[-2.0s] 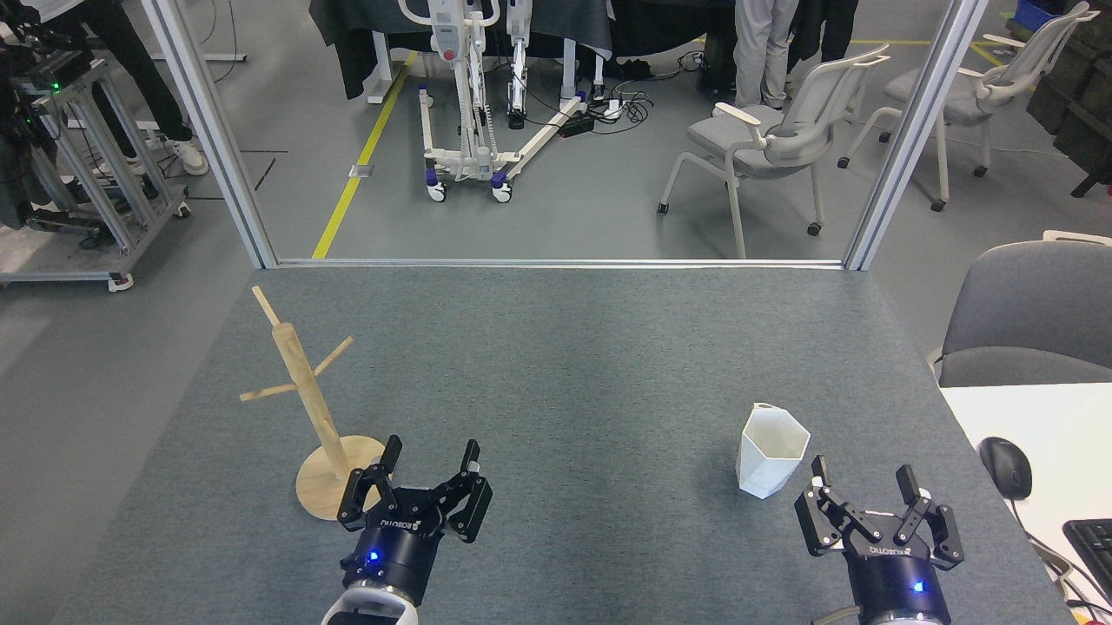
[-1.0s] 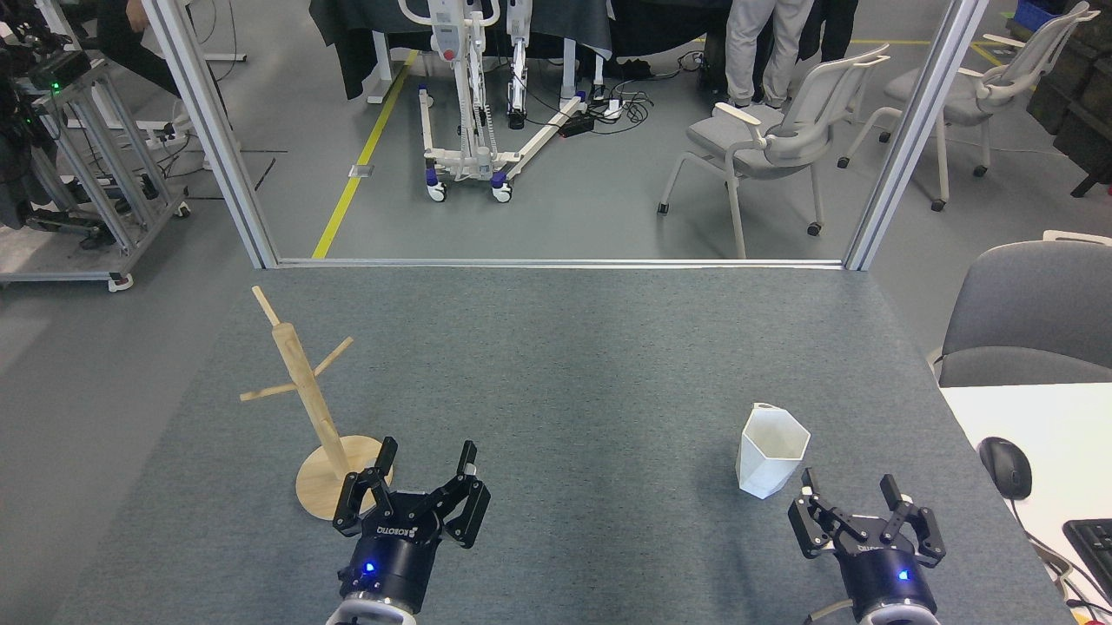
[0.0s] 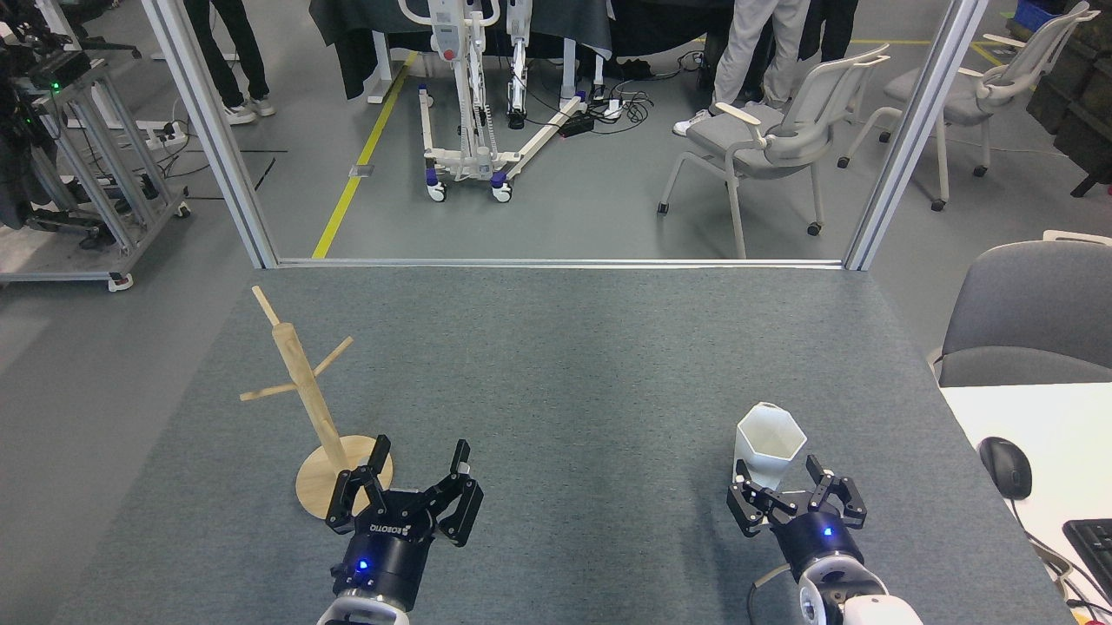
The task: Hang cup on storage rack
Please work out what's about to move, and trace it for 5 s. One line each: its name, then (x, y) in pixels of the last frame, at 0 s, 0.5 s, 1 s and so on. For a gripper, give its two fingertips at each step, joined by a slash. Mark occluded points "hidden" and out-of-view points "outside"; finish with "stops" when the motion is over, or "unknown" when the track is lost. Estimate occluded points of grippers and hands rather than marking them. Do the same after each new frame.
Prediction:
white faceted cup: (768, 448) (770, 444) (770, 429) (761, 352) (690, 294) (644, 306) (636, 318) (610, 325) (583, 323) (584, 324) (595, 331)
robot's left gripper: (389, 435)/(461, 440) (390, 441)/(461, 444) (399, 434)/(470, 440) (448, 436)/(516, 455) (560, 481)/(625, 514) (592, 410)/(662, 434) (571, 372)/(643, 389) (574, 348)/(645, 367) (569, 341)/(637, 361) (565, 341)/(632, 359) (565, 334)/(633, 351)
robot's right gripper: (810, 462)/(745, 467) (803, 438)/(740, 442) (774, 414)/(758, 415) (758, 338)/(751, 340) (677, 268)/(676, 269) (643, 293)/(643, 293) (639, 305)/(639, 305) (610, 320)/(610, 320) (574, 323)/(574, 323) (579, 335)/(579, 335) (592, 343)/(592, 343)

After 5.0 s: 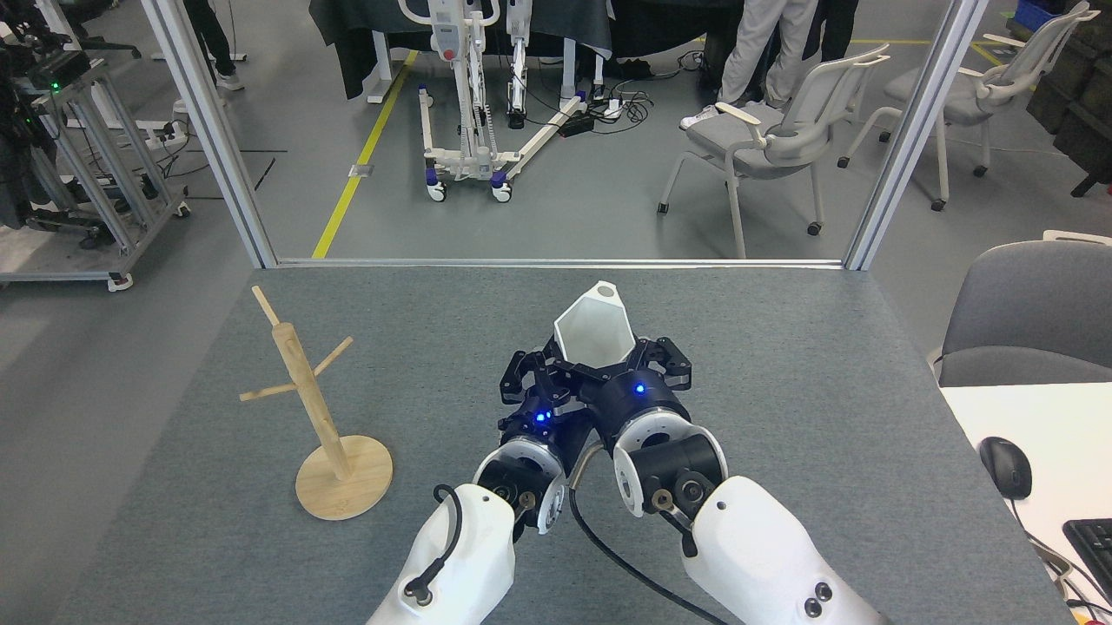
white faceted cup: (594, 332) (597, 330) (593, 329) (596, 329) (603, 331) (609, 335) (607, 328) (598, 324) (596, 323) (584, 320) (499, 364)
robot's left gripper: (564, 334)/(633, 351) (589, 332)/(618, 339) (604, 340)/(604, 340) (615, 338)/(615, 338) (626, 340)/(626, 340) (623, 347)/(623, 347) (627, 330)/(627, 330) (629, 327)/(629, 327) (629, 321)/(629, 321) (617, 308)/(617, 308) (527, 322)/(527, 322)
robot's right gripper: (592, 343)/(592, 343) (595, 343)/(595, 343) (623, 340)/(564, 353) (633, 336)/(557, 354) (650, 340)/(574, 359) (683, 366)/(607, 387) (679, 343)/(600, 364) (648, 272)/(561, 307) (759, 220)/(670, 234) (877, 332)/(805, 330) (881, 420)/(809, 420)

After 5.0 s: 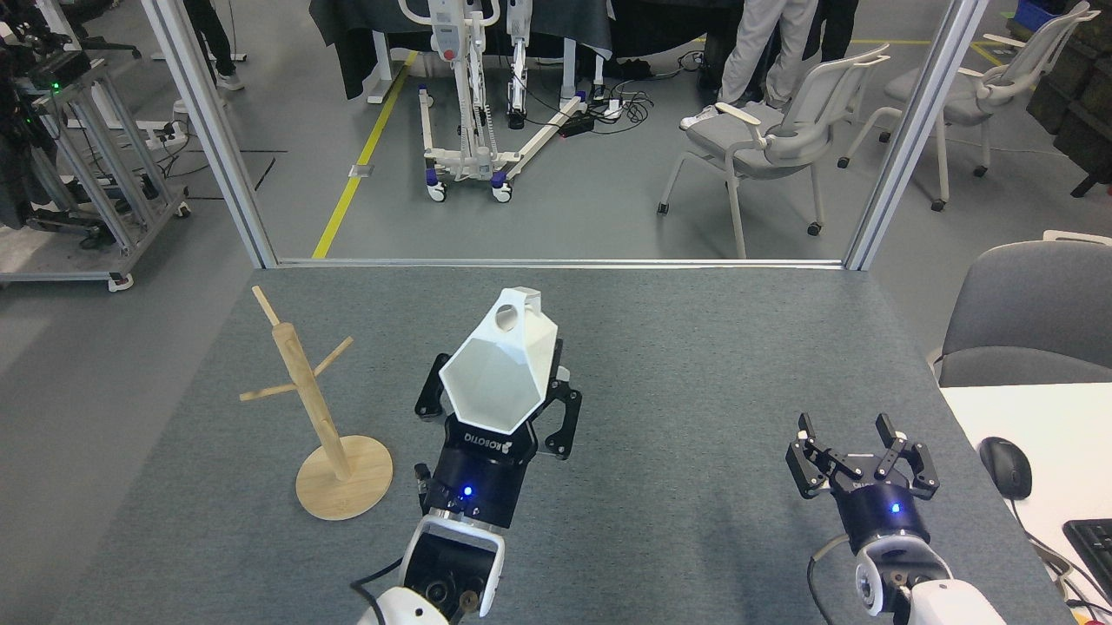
white faceted cup: (500, 363) (409, 416) (346, 455) (307, 465) (264, 465) (228, 453) (230, 439) (248, 440) (256, 439) (261, 435) (275, 440)
robot's left gripper: (529, 321)/(529, 321) (418, 365)/(418, 365) (342, 409)/(342, 409) (299, 432)/(299, 432) (252, 443)/(252, 443) (205, 434)/(205, 434) (203, 420)/(203, 420) (226, 424)/(226, 424) (212, 425)/(255, 423) (208, 428)/(291, 427) (235, 452)/(314, 453)
robot's right gripper: (881, 419)/(810, 419) (857, 454)/(787, 459) (847, 463)/(778, 469) stops

